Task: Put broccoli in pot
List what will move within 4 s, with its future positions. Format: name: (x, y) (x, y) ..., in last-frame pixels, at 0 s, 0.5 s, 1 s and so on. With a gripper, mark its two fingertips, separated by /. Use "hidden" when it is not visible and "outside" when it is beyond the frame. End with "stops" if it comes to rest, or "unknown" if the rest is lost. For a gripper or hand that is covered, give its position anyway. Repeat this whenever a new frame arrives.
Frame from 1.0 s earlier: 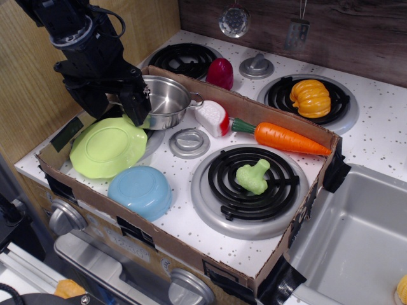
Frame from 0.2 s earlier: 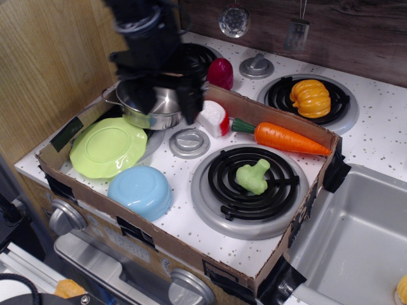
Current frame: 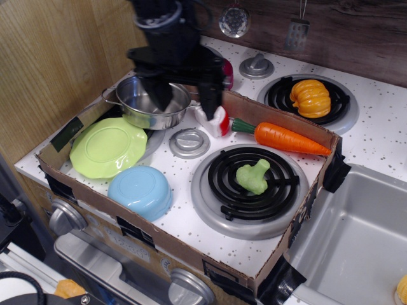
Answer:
green toy broccoli: (253, 177) (253, 177) (253, 177) (257, 175) (245, 175) (211, 116) (169, 58) (150, 67) (172, 97)
black robot gripper: (163, 110)/(209, 119) (223, 148)/(275, 163) (239, 180)/(293, 194) (237, 189)/(282, 201) (226, 184)/(265, 194) (196, 126)/(229, 137) (157, 67)/(184, 79) (137, 70)/(163, 85) (147, 85)/(178, 104)

